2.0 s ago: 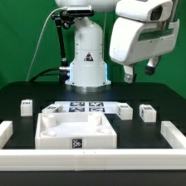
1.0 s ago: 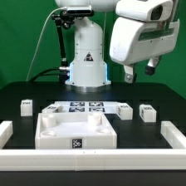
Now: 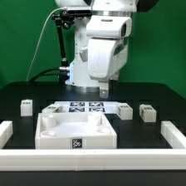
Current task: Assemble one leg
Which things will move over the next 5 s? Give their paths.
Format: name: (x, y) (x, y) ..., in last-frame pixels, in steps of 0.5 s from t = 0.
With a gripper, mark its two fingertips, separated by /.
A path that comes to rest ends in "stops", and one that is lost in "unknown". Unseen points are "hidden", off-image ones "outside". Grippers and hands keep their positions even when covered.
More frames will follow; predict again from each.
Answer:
white square tabletop: (75, 131) (75, 131) (75, 131) (75, 131) (75, 132) (74, 132) (68, 132) (74, 132) (99, 134) (121, 137) (123, 136)
gripper: (106, 95)/(113, 88) (90, 103)/(89, 97) (89, 104)/(88, 98) (81, 112)/(81, 105) (78, 122)/(79, 114) (78, 120)/(79, 116) (78, 118)/(78, 118) (80, 119)/(80, 118) (105, 120)/(104, 120) (124, 123)/(124, 123) (127, 124)/(127, 123)

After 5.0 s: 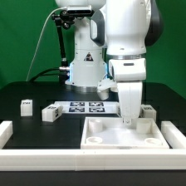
white square tabletop: (123, 136) (129, 138) (134, 138) (136, 138) stops
gripper: (127, 124)/(127, 123) (129, 125)/(128, 124) (135, 125)/(134, 124) (135, 126)/(133, 122) (136, 130)/(132, 119) (134, 121)/(131, 112) (134, 106)/(135, 99) (129, 106)/(146, 100) (134, 106)/(159, 102) (137, 105)/(161, 101) (141, 102)/(165, 98)

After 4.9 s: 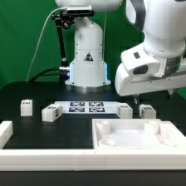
white table leg with tags: (148, 113) (148, 113) (148, 113) (149, 113) (151, 106) (152, 94) (153, 86) (156, 88) (160, 90) (155, 92) (155, 94)
gripper: (141, 102)/(165, 99) (140, 105)/(163, 101) (141, 113)/(165, 109) (142, 116)/(160, 112) (146, 115)/(156, 113) (146, 106)/(157, 104) (149, 86)/(160, 84) (153, 89)/(164, 88) (155, 86)/(167, 84) (148, 85)/(160, 84) (149, 87)/(161, 86)

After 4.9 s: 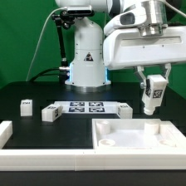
white square tabletop: (136, 138) (136, 138) (136, 138) (136, 138) (135, 138) (134, 137) (131, 136) stops
white table leg with tags: (154, 93) (161, 99) (168, 105) (168, 112) (170, 119) (170, 123) (166, 125) (162, 124) (161, 124) (161, 124) (164, 124)
gripper: (149, 87)/(161, 86) (152, 91)/(164, 90) (166, 100)/(179, 98) (159, 105)/(172, 104) (165, 110)/(178, 109) (163, 117)/(176, 115) (158, 117)/(171, 116) (151, 118)/(178, 115) (150, 118)/(178, 115) (153, 113)/(182, 110) (158, 118)/(184, 109)

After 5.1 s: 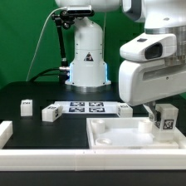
white square tabletop: (129, 136) (129, 136) (130, 136) (133, 135) stops
gripper: (159, 119)/outside (151, 121)/(179, 113) (158, 120)/(171, 116) (158, 119)/(174, 117) (159, 118)/(172, 119) (166, 117)/(174, 121) (159, 115)/outside (149, 120)/(184, 116) (150, 122)/(181, 116) (158, 120)/(173, 118) (156, 118)/(170, 119)

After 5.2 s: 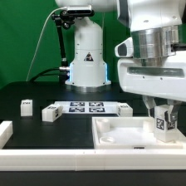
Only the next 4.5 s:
gripper: (158, 117)/(168, 120) (161, 117)/(165, 121) (156, 114)/(173, 122) (149, 116)/(183, 118) (147, 121)/(181, 118) (156, 120)/(172, 119) (157, 118)/(173, 119) (161, 117)/(171, 121) (165, 117)/(168, 121) (160, 115)/(176, 124)

